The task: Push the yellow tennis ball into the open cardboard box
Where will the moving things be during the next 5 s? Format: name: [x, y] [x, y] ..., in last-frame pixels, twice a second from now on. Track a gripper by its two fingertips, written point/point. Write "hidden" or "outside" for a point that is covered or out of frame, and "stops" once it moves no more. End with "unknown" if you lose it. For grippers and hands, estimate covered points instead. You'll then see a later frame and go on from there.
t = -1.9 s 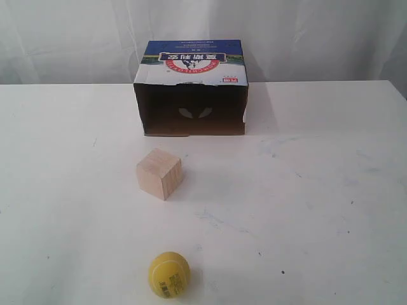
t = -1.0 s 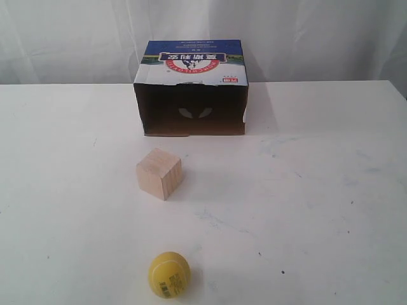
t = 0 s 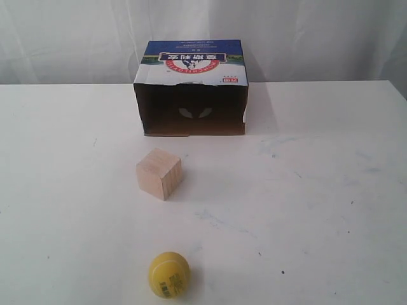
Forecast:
yellow tennis ball: [169, 274] [169, 274] [169, 274] [169, 274] [169, 274] [169, 274] [169, 274] [169, 274] [172, 272] [179, 266] [189, 258]
robot's right gripper: outside [372, 119]/[372, 119] [216, 196]/[216, 196] [185, 227]/[185, 227] [169, 266]/[169, 266] [167, 263]/[167, 263] [166, 258]/[166, 258] [165, 257]/[165, 257] [168, 265]/[168, 265] [171, 258]/[171, 258] [206, 227]/[206, 227]

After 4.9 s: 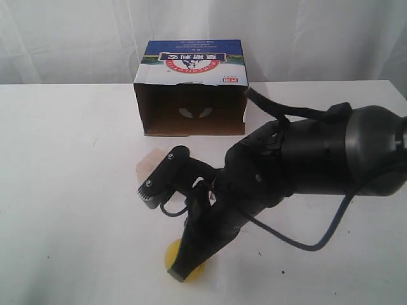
yellow tennis ball: [185, 261] [205, 246] [225, 230] hidden [220, 154] [216, 127] [209, 94] [202, 82] stops
robot's right gripper: [199, 237]/[199, 237] [204, 202]/[205, 202] [222, 208]/[222, 208] [234, 195]/[234, 195] [231, 186]/[231, 186] [240, 64]/[240, 64] [251, 83]/[251, 83] [278, 80]/[278, 80] [324, 141]/[324, 141] [353, 158]/[353, 158] [358, 175]/[358, 175]

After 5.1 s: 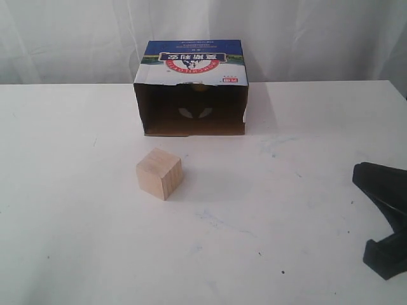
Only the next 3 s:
robot's right gripper: [359, 176]/[359, 176] [383, 214]/[383, 214] outside outside stops

